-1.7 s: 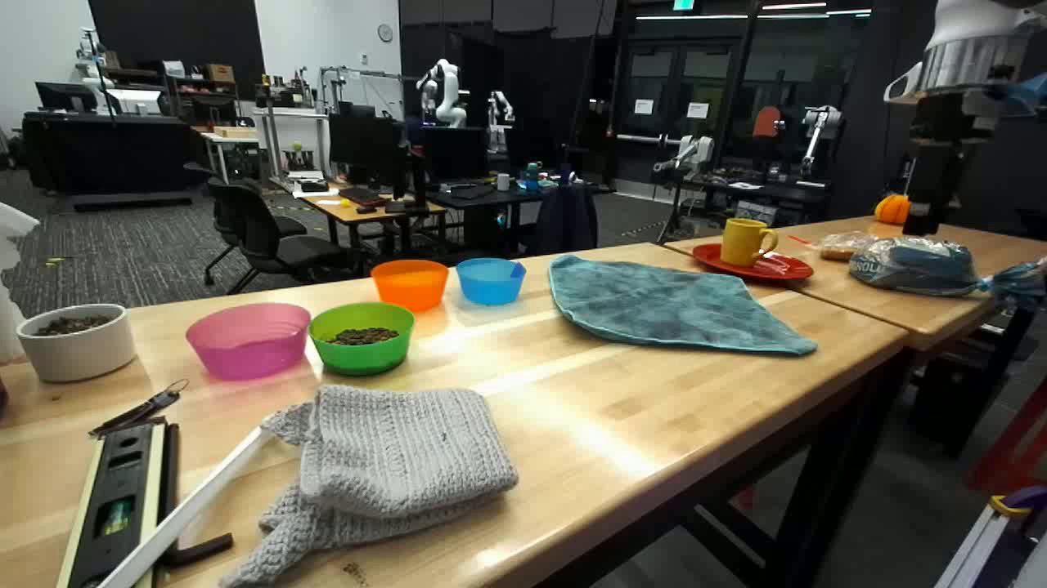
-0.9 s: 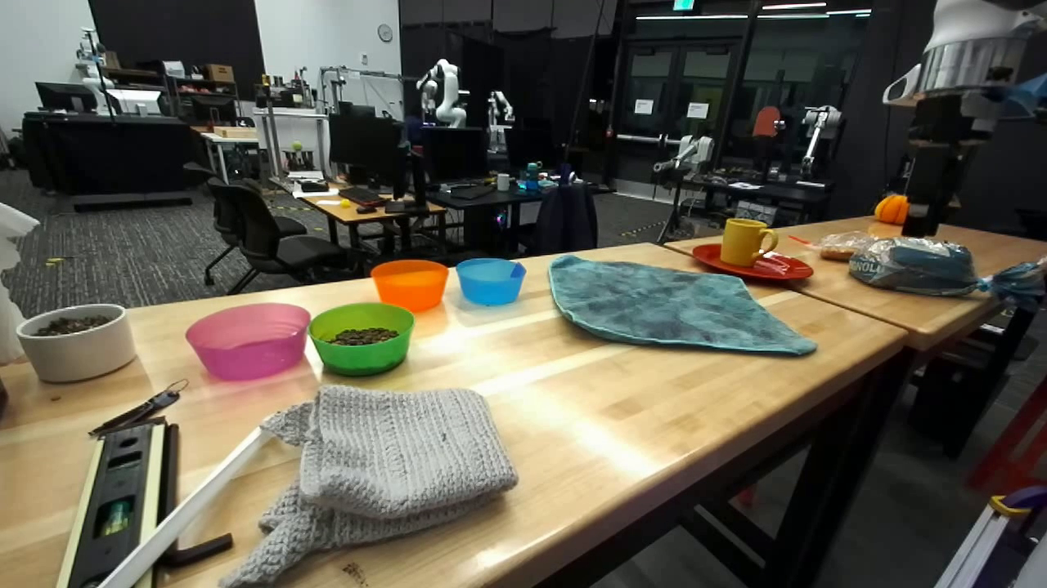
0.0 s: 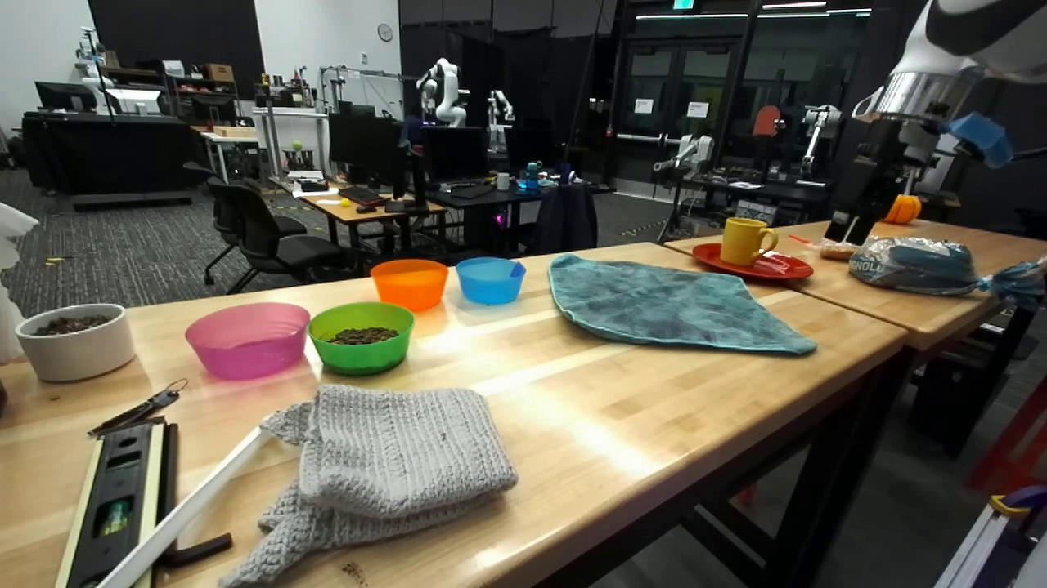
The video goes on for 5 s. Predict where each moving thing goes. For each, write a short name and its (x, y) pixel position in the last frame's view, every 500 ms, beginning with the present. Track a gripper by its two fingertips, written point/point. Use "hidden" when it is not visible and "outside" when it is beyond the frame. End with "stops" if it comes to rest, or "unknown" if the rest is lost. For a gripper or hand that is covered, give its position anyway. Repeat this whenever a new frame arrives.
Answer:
gripper: (852, 247)/(832, 244) (820, 260)/(796, 257) (799, 269)/(773, 270) (780, 277)/(754, 277) (766, 277)/(740, 278) (762, 277)/(736, 278) (763, 277)/(736, 278) (763, 278)/(736, 279) (760, 280)/(732, 280) (754, 283)/(724, 281) (747, 286)/(717, 282)

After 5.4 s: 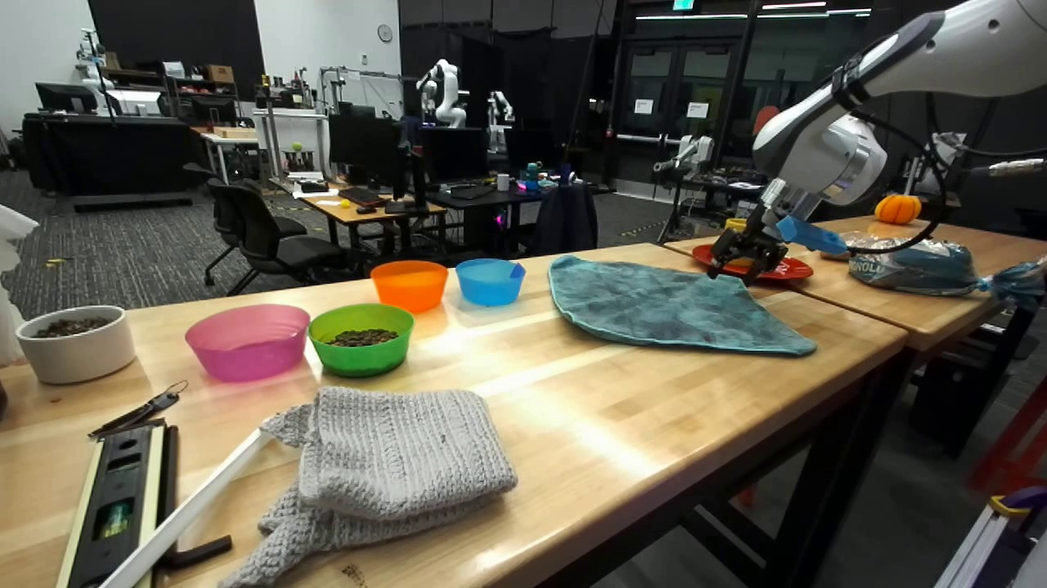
teal towel: (666, 305) (666, 305) (666, 305) (666, 304) (667, 302) (667, 301) (666, 301) (659, 302) (649, 305) (638, 309) (633, 310)
gripper: (742, 286)/(711, 279) (735, 287)/(705, 277) (721, 286)/(708, 281) (708, 283)/(707, 283) (689, 272)/(688, 272) (676, 255)/(675, 255) (659, 262)/(658, 263) (629, 262)/(628, 262) (607, 265)/(607, 265) (607, 282)/(605, 284) (622, 275)/(613, 281)

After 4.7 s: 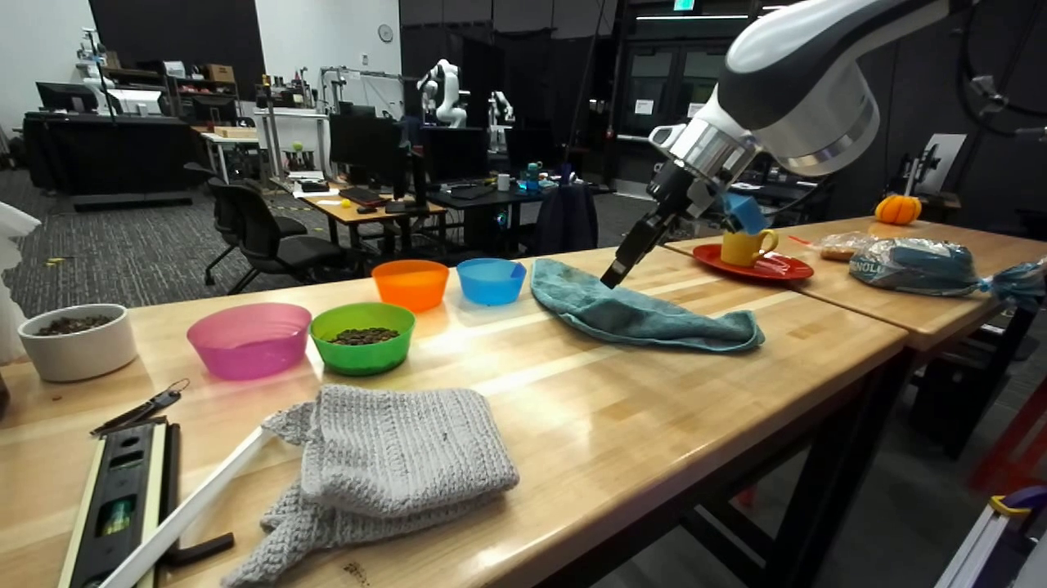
gripper: (611, 282)/(605, 287) (655, 266)/(642, 270) (719, 252)/(699, 241) (740, 257)/(710, 241) (752, 276)/(719, 261) (752, 276)/(720, 261) (755, 280)/(720, 264) (775, 295)/(736, 280) (779, 317)/(738, 299) (775, 322)/(734, 299) (779, 334)/(736, 311)

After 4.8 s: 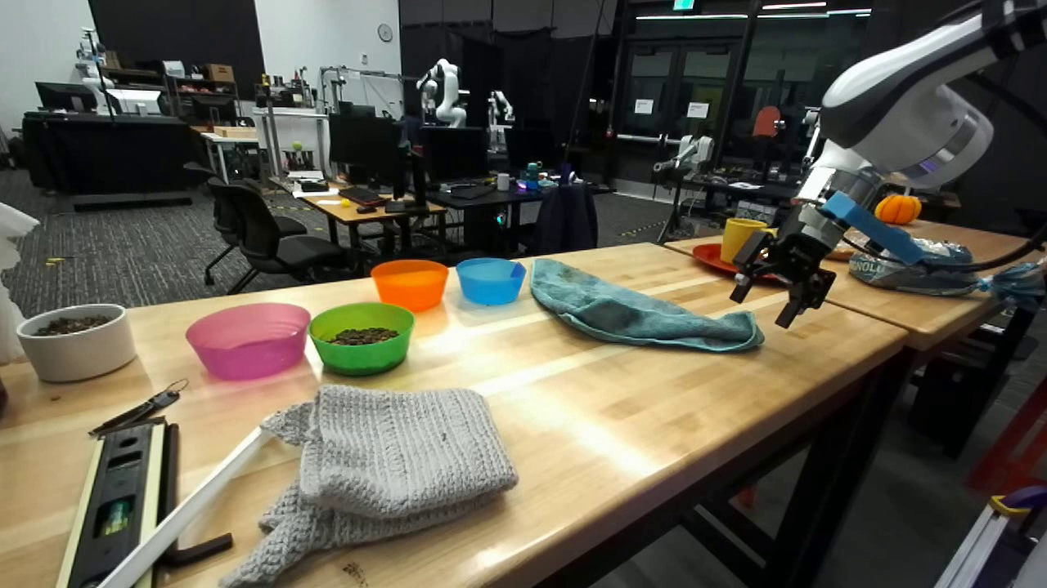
teal towel: (633, 310) (633, 310) (633, 310) (634, 309) (636, 307) (645, 301) (657, 294) (660, 291) (654, 292) (639, 289) (626, 291)
gripper: (778, 328)/(735, 305) (779, 340)/(737, 319) (761, 344)/(741, 334) (750, 338)/(748, 337) (755, 311)/(754, 310) (757, 280)/(756, 279) (769, 253)/(768, 253) (756, 232)/(755, 232) (699, 238)/(698, 237) (642, 235)/(641, 235) (602, 228)/(601, 228)

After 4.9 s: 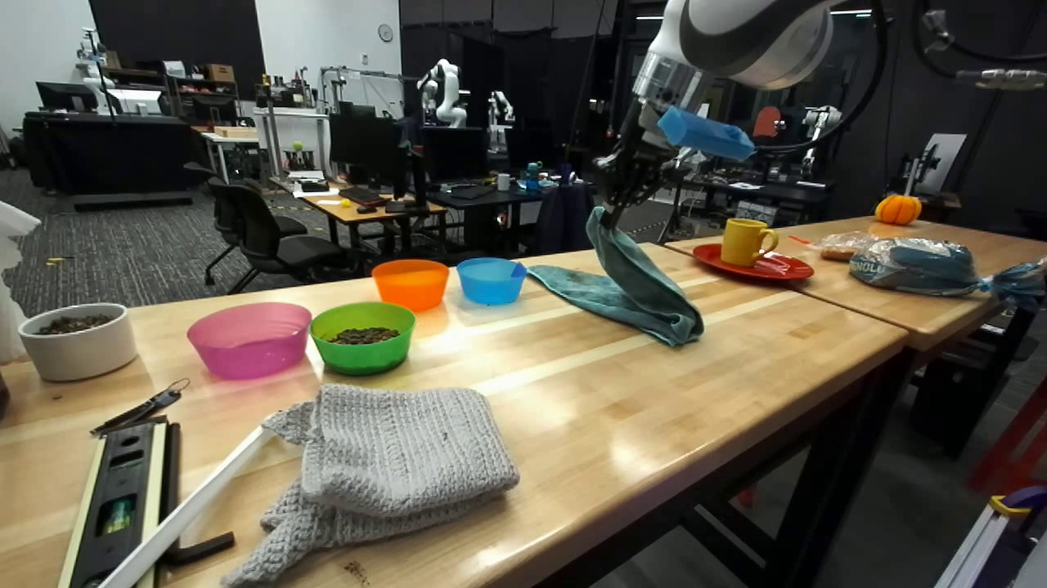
teal towel: (627, 291) (622, 291) (618, 292) (613, 292) (609, 294) stops
gripper: (606, 228)/(605, 228) (586, 225)/(584, 225) (569, 227)/(568, 227) (567, 228)/(565, 228) (560, 228)/(559, 228) (555, 222)/(553, 223) (562, 218)/(539, 220) (590, 210)/(545, 213) (639, 202)/(597, 204) (655, 208)/(614, 211) (655, 209)/(614, 211)

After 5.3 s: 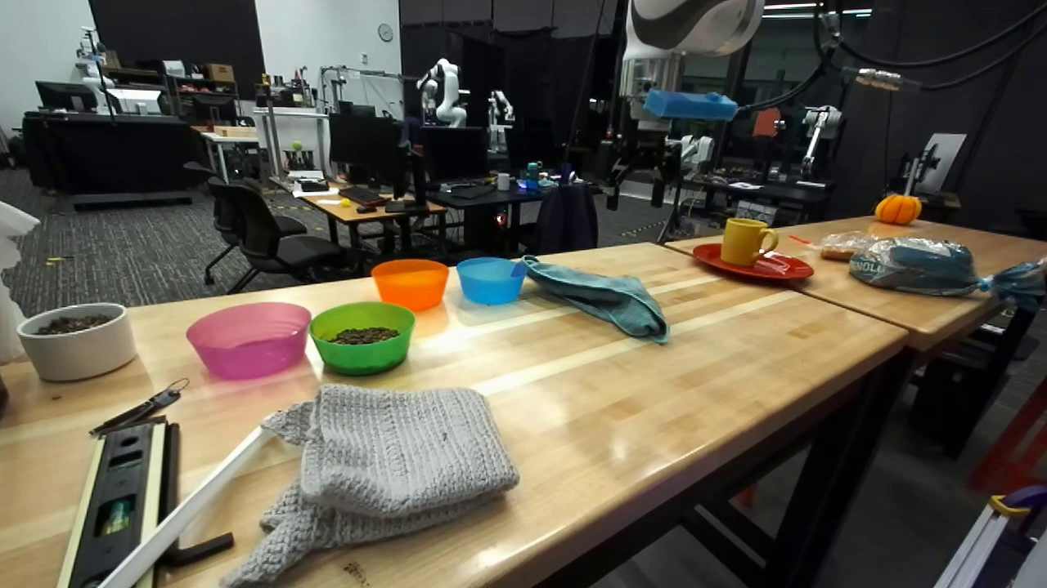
teal towel: (602, 297) (602, 297) (602, 297) (602, 297) (604, 298) (605, 299) (605, 299) (605, 299) (605, 299) (607, 300) (624, 302)
gripper: (655, 209)/(614, 212) (656, 226)/(614, 228) (659, 251)/(617, 253) (654, 282)/(629, 285) (653, 313)/(652, 313) (691, 321)/(690, 321) (675, 296)/(671, 297) (657, 298)/(641, 303) (661, 305)/(638, 313) (655, 325)/(644, 330) (680, 324)/(679, 325)

